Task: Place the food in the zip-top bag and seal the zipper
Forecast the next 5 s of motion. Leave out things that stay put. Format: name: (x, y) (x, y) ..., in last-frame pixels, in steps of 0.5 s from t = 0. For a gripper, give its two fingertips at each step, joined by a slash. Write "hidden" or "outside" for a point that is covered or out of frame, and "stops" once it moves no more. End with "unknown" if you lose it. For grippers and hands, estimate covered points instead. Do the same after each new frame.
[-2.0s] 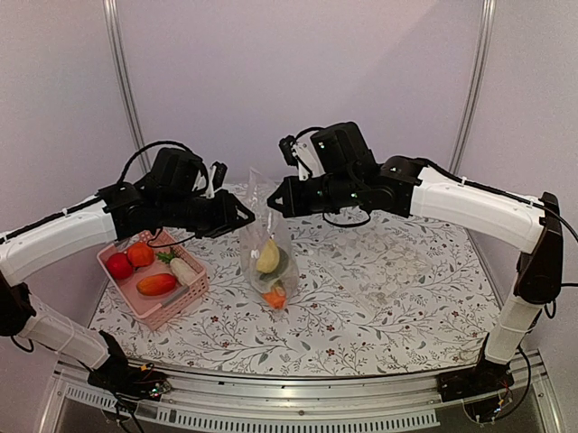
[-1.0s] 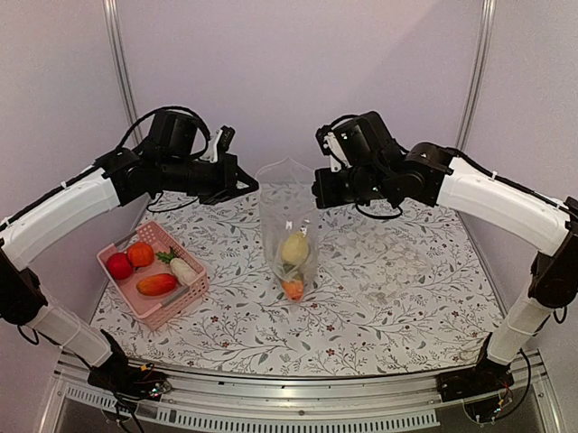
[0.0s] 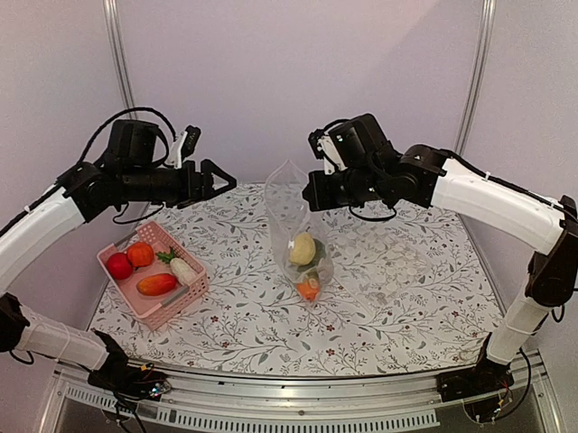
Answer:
white radish with green leaves: (180, 268) (180, 268) (180, 268) (181, 270) (181, 271) (179, 271) (168, 257) (170, 214) (224, 185) (264, 167) (277, 173)
robot's left gripper: (211, 192)/(233, 184) (164, 249)/(186, 236) (164, 266)/(178, 254) (170, 268)/(183, 258) (170, 271)/(183, 261) (172, 270)/(182, 262) (159, 256)/(168, 248) (152, 210)/(160, 203) (216, 172)/(222, 170) (255, 150)/(263, 150) (267, 158)/(278, 160)

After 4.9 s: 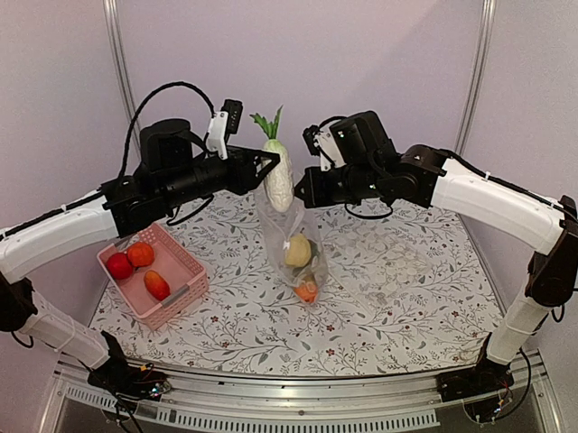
white radish with green leaves: (277, 169) (278, 189) (277, 198) (275, 205) (279, 205) (281, 219) (288, 250) stops
robot's left gripper: (265, 156)/(277, 158) (267, 176)/(280, 179) (271, 192)/(283, 194) (266, 194)/(279, 196) (269, 192)/(282, 194) (271, 207)/(285, 208) (267, 208)/(290, 209) (257, 190)/(286, 194) (207, 142)/(241, 145) (136, 221)/(172, 209) (128, 275)/(156, 257)

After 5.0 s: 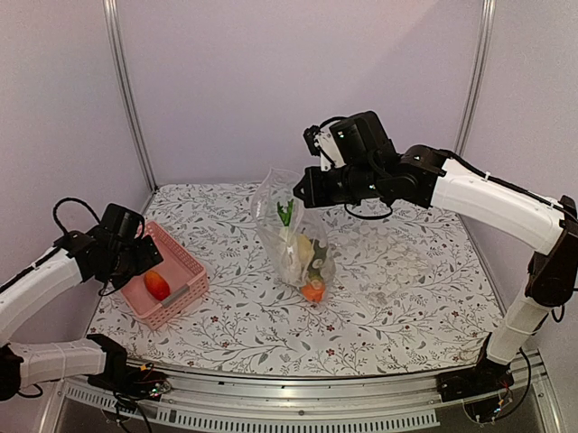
red-orange mango: (156, 285) (156, 285) (156, 285) (155, 285) (154, 278) (153, 239) (177, 213) (228, 199) (271, 189) (274, 202) (282, 212)
robot's left gripper: (127, 273)/(156, 255) (140, 290)/(160, 273) (147, 291)/(164, 278) (146, 291)/(161, 280) (144, 287)/(158, 276) (138, 261)/(150, 251) (168, 195)/(179, 186) (246, 180)/(258, 174) (260, 194)/(272, 187) (257, 208)/(269, 201) (272, 214)/(286, 208)

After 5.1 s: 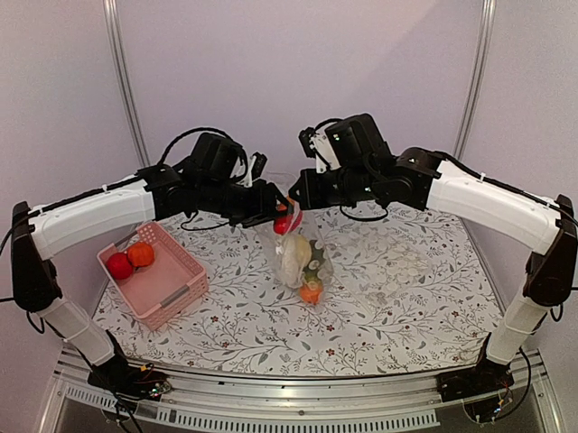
red-orange mango: (287, 216) (310, 254) (316, 262) stops
robot's left gripper: (277, 216)/(292, 210) (280, 225)/(301, 219) (272, 216)/(294, 211) (222, 178)/(245, 175) (167, 198)/(193, 189) (133, 234)/(158, 221) (107, 250)/(128, 243) (104, 259)/(123, 252) (107, 262)/(125, 255) stops

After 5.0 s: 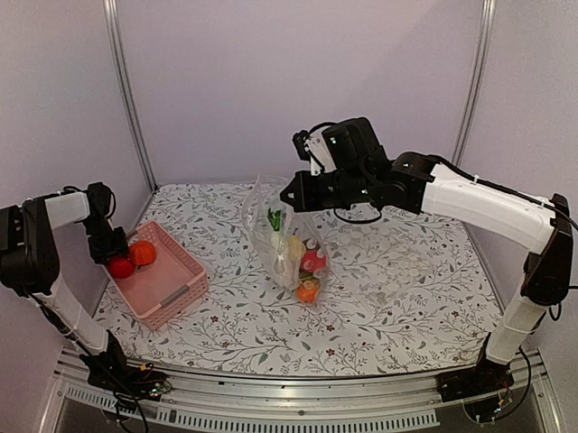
red apple: (121, 265) (121, 254) (156, 222) (214, 193) (256, 195) (267, 199) (277, 209) (287, 214) (298, 227) (310, 239) (310, 238)
robot's left gripper: (108, 263)/(125, 257) (108, 252)/(125, 246) (142, 224)/(156, 216) (201, 190)/(211, 185) (242, 193)/(255, 191) (245, 195)/(261, 195) (260, 205)/(278, 208) (270, 208)/(289, 210) (267, 211)/(292, 212) (263, 203)/(288, 203) (226, 171)/(252, 170)

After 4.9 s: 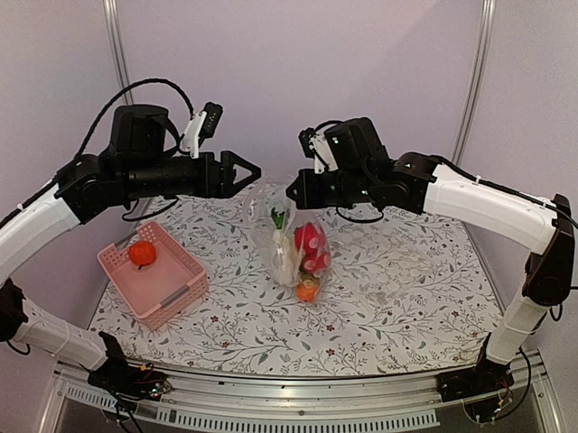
small orange pumpkin: (142, 253) (142, 253) (142, 253) (142, 253) (142, 253) (142, 253) (142, 253) (141, 254) (139, 254) (133, 248) (152, 226)
robot's left gripper: (234, 172)/(259, 172) (167, 171)/(197, 161) (132, 230)/(162, 214) (120, 251)/(148, 234) (123, 256)/(151, 242) (126, 259)/(154, 247) (126, 257)/(152, 248) (126, 259)/(152, 251) (127, 258)/(150, 250) (120, 253)/(145, 244) (147, 224)/(170, 216)

